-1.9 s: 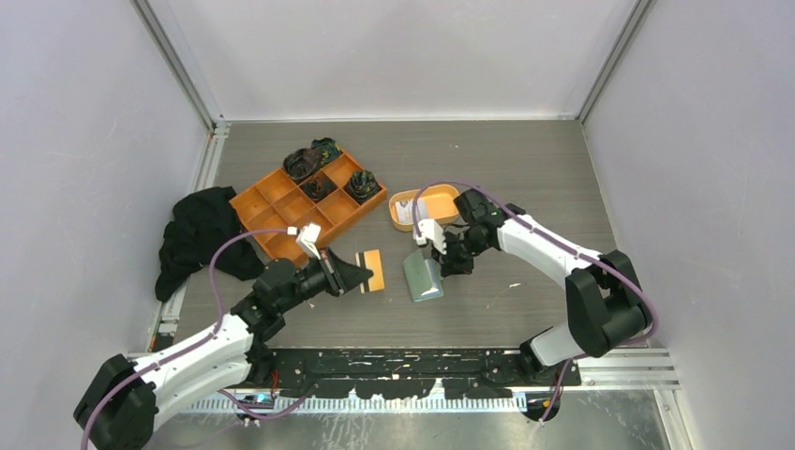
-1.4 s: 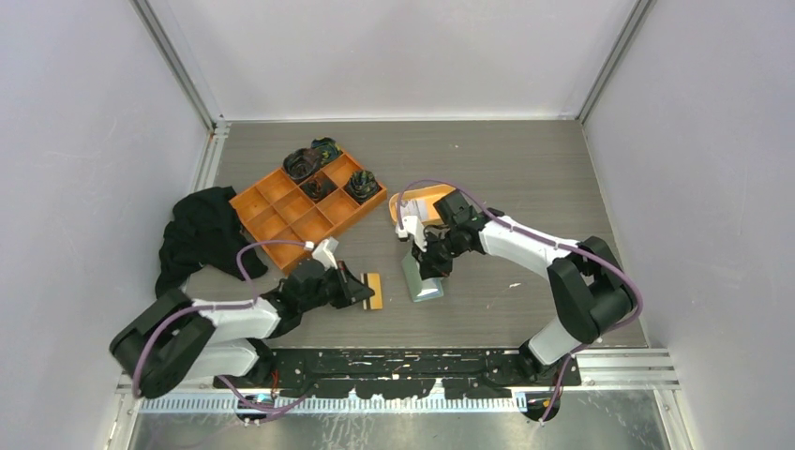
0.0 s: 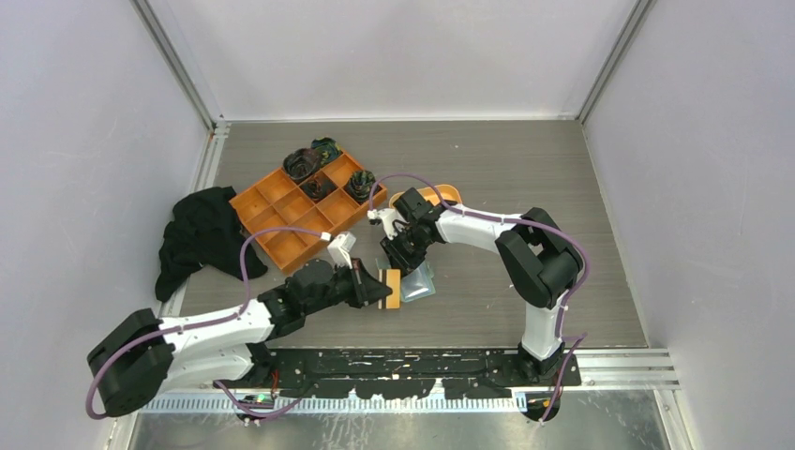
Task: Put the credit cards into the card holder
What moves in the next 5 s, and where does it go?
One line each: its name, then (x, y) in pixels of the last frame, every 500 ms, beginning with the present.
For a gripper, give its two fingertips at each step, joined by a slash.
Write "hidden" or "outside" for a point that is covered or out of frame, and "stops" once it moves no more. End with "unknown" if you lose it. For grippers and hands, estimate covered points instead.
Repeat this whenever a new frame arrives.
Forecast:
orange credit card: (389, 288) (370, 287) (368, 291) (368, 292) (368, 293) (368, 294) (365, 292) (364, 287) (365, 280) (370, 279) (375, 282)
green card holder: (409, 281) (404, 278) (401, 280) (399, 280) (397, 279) (390, 274) (385, 272) (384, 273) (383, 276) stops
robot's left gripper: (390, 288)/(391, 288) (371, 287)/(372, 287) (369, 291)/(370, 291) (368, 292)/(369, 292) (368, 293)/(369, 293) (369, 295)/(370, 294) (366, 292)/(367, 292) (357, 287)/(358, 287) (364, 278)/(365, 277) (369, 282)/(370, 282) (376, 282)/(376, 282)
robot's right gripper: (396, 279)/(398, 276) (402, 276)/(405, 272) (423, 279)/(424, 274) (428, 282)/(429, 279) (420, 284)/(421, 282) (402, 282)/(405, 279) (389, 271)/(392, 269) (372, 262)/(376, 260) (375, 269)/(378, 266) (382, 268)/(387, 262) (414, 292)/(411, 277)

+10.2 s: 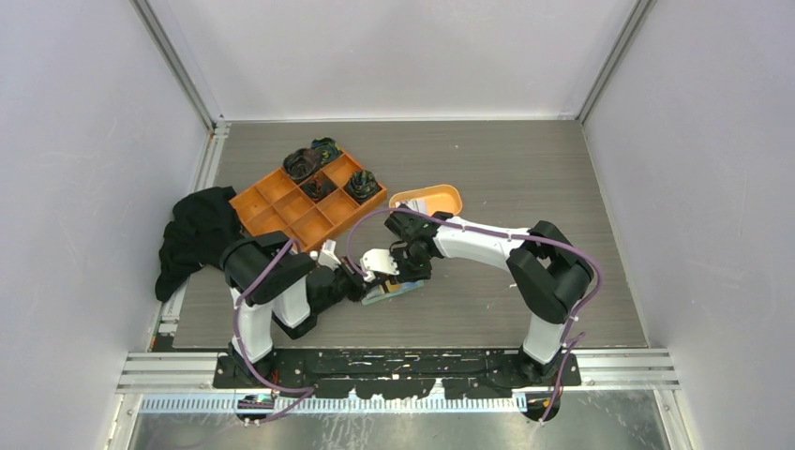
orange credit card: (389, 280) (389, 280) hidden hidden hidden hidden (402, 273) (400, 272) (402, 271) (399, 273) (395, 275)
robot's left gripper: (387, 276)/(388, 276) (387, 277)/(388, 276) (387, 277)/(389, 275) (387, 278)/(389, 275) (388, 278)/(390, 275) (388, 277)/(390, 273) (387, 277)/(389, 274) (388, 277)/(388, 276) (390, 274)/(390, 274) (381, 276)/(382, 275) (372, 269)/(375, 269)
robot's right gripper: (412, 281)/(409, 272) (404, 285)/(402, 278) (377, 300)/(377, 300) (378, 296)/(378, 295) (380, 291)/(380, 291) (393, 278)/(393, 278) (406, 264)/(405, 262) (408, 270)/(408, 268) (409, 270)/(409, 268) (405, 267)/(409, 253) (393, 260)/(400, 257)

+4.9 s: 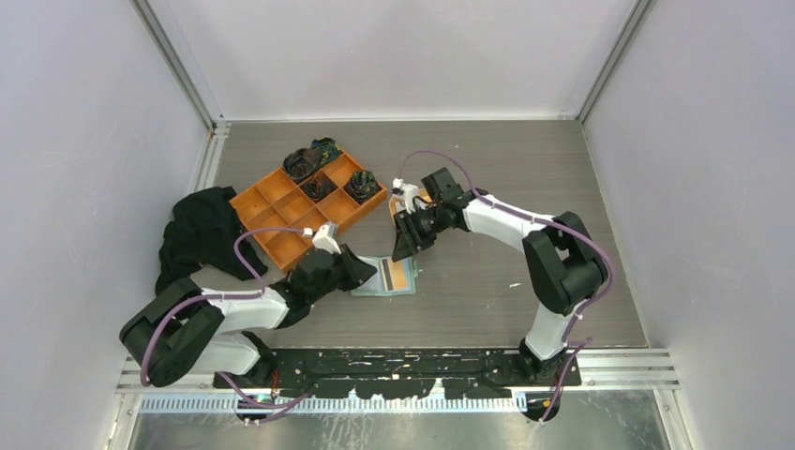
robot's right gripper: (393, 259)/(401, 254) (398, 265)/(404, 264) (398, 267)/(405, 266) (396, 260)/(401, 260) (387, 259)/(392, 261) (381, 261)/(386, 265) (378, 261)/(382, 263) (375, 269)/(377, 271) (379, 274)/(381, 274) (379, 283)/(386, 272) (376, 285)/(388, 274)

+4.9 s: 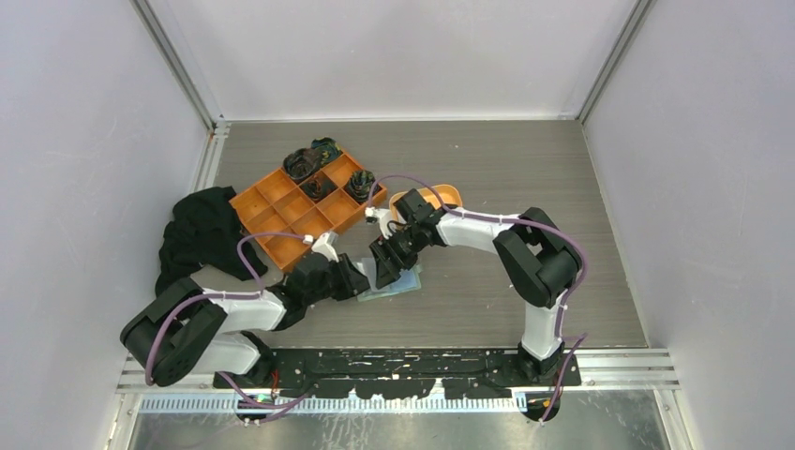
robot's left gripper: (368, 283)/(373, 282) (375, 283)/(379, 282) (370, 281)/(374, 280) (353, 273)/(358, 272) (370, 268)/(374, 268) (385, 270)/(389, 268) (393, 267)/(398, 265) (391, 261)/(397, 260) (390, 225)/(398, 223) stops
robot's right gripper: (378, 286)/(388, 275) (375, 283)/(386, 276) (384, 279)/(389, 276) (384, 278)/(389, 275) (384, 278)/(390, 275) (400, 253)/(408, 243) (410, 198)/(429, 190) (402, 201)/(417, 201) (402, 206)/(416, 206) (399, 206)/(409, 208) (395, 203)/(402, 207)

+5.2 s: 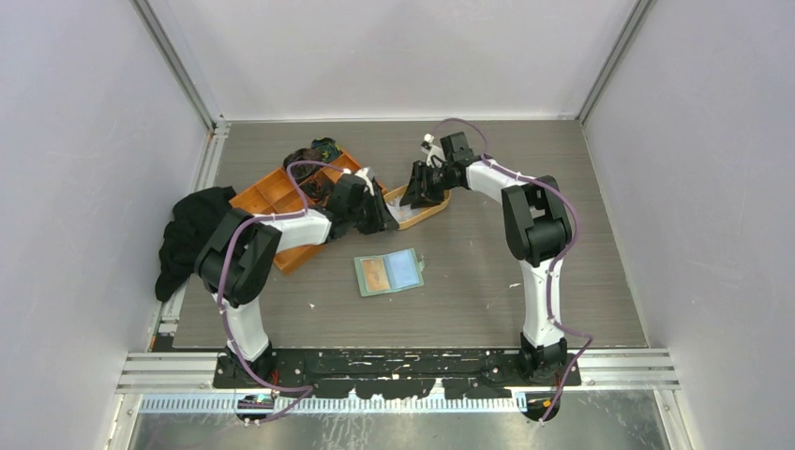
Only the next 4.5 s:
orange oval tray: (415, 204) (415, 203) (420, 206) (422, 209) (422, 211) (424, 214) (427, 216) stops
white credit card: (404, 210) (405, 209) (405, 211) (404, 212) (402, 213) (405, 215) (408, 219) (410, 222) (414, 221) (421, 219)
robot's left gripper: (390, 227)/(398, 225) (383, 220)/(394, 216) (389, 213)/(392, 212) (388, 213)/(390, 212) (387, 214)/(389, 213) (391, 218)/(393, 217) (392, 218)/(393, 217) (394, 220)/(398, 218) (388, 214)/(394, 212) (354, 216)/(373, 215)
robot's right gripper: (401, 204)/(411, 207) (406, 196)/(422, 195) (400, 205)/(415, 204) (399, 208)/(411, 213) (400, 201)/(410, 209) (401, 203)/(407, 208) (400, 211)/(408, 214) (403, 216)/(409, 218) (410, 212)/(415, 214) (425, 217)/(425, 217)

